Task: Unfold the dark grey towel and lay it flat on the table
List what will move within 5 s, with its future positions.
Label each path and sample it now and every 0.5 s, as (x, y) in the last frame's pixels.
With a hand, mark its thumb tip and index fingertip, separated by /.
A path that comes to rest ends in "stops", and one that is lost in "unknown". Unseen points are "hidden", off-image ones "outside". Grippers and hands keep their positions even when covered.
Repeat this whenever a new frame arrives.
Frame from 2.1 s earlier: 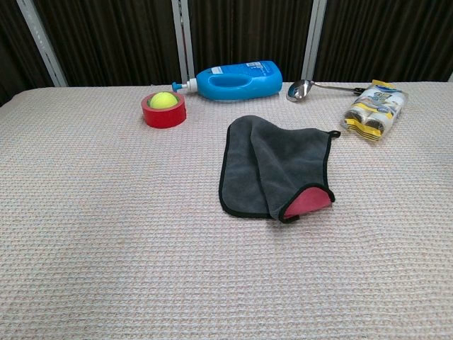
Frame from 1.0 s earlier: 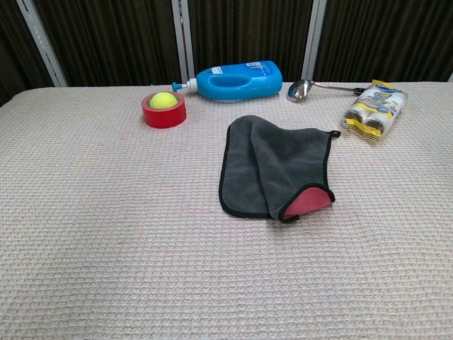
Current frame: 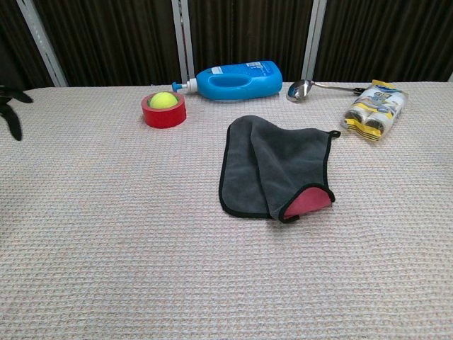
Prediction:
dark grey and pink towel: (276, 169) (276, 169) (276, 169) (276, 169) (276, 168) (278, 167) (278, 166) (277, 166) (281, 167) (288, 158) (297, 132)
left robot hand: (0, 180)/(19, 139) (113, 177)/(137, 139) (182, 193)/(205, 154) (224, 211)/(245, 171) (231, 216)/(249, 183) (238, 205)/(248, 187) (238, 200)/(245, 192) (236, 198)/(236, 191) (242, 170)/(243, 163) (269, 116)/(272, 108) (314, 72)/(319, 63)

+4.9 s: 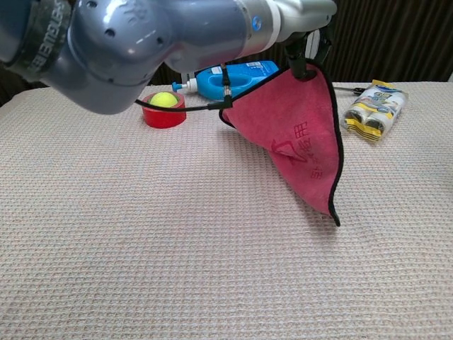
dark grey and pink towel: (295, 133) (306, 123) (311, 121) (326, 107) (326, 110) (328, 106) (327, 106) (327, 105) (326, 104) (322, 102) (315, 95)
left robot hand: (311, 74)/(316, 65) (328, 58)/(336, 50) (320, 46)/(328, 39) (336, 27)/(340, 21) (340, 32)/(344, 25) (339, 22)/(343, 17) (337, 23)/(342, 17) (335, 22)/(340, 16) (329, 20)/(335, 15) (317, 19)/(323, 13) (297, 13)/(303, 8)
right robot hand: outside outside (452, 164)/(443, 137) (435, 160)/(429, 135) (413, 157)/(412, 135) (394, 161)/(396, 139) (379, 159)/(386, 140) (382, 154)/(388, 143) (387, 147)/(391, 137) (388, 138)/(393, 129) (388, 118)/(393, 108)

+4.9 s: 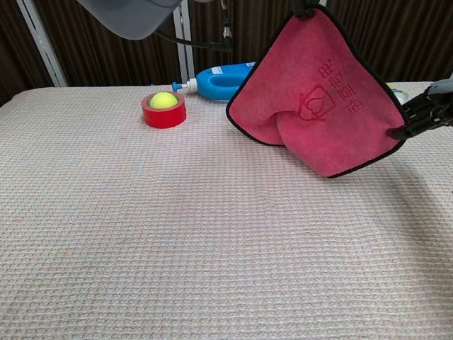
dark grey and pink towel: (317, 99) (310, 85) (298, 65) (293, 56) (291, 50) (293, 53) (297, 68) (302, 84) (301, 113) (291, 141) (287, 160)
left robot hand: (304, 16)/(309, 10) (280, 7)/(286, 1) (255, 0)/(260, 0) outside outside outside (246, 18)/(246, 11) (235, 33)/(234, 24) (209, 69)/(208, 59) (192, 102)/(190, 93) (186, 120)/(180, 113)
right robot hand: (387, 132)/(392, 123) (391, 78)/(395, 67) (372, 39)/(377, 28) (373, 15)/(377, 10) (374, 0)/(377, 0) outside (365, 17)/(368, 5) (382, 38)/(387, 25) (403, 89)/(409, 72) (394, 139)/(393, 121) (393, 175)/(389, 155)

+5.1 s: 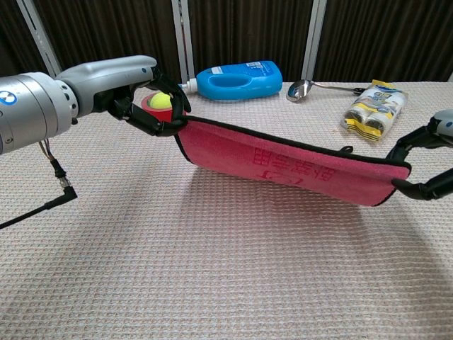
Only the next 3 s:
dark grey and pink towel: (287, 164) (288, 175) (290, 187) (283, 217) (281, 225) stops
left robot hand: (185, 123)/(178, 116) (186, 144)/(172, 140) (188, 164)/(171, 163) (182, 202)/(180, 193) (167, 205)/(182, 173) (140, 177)/(162, 127) outside
right robot hand: (393, 182)/(389, 161) (390, 204)/(385, 184) (394, 224)/(387, 204) (403, 255)/(381, 225) (425, 244)/(398, 190) (452, 198)/(446, 144) outside

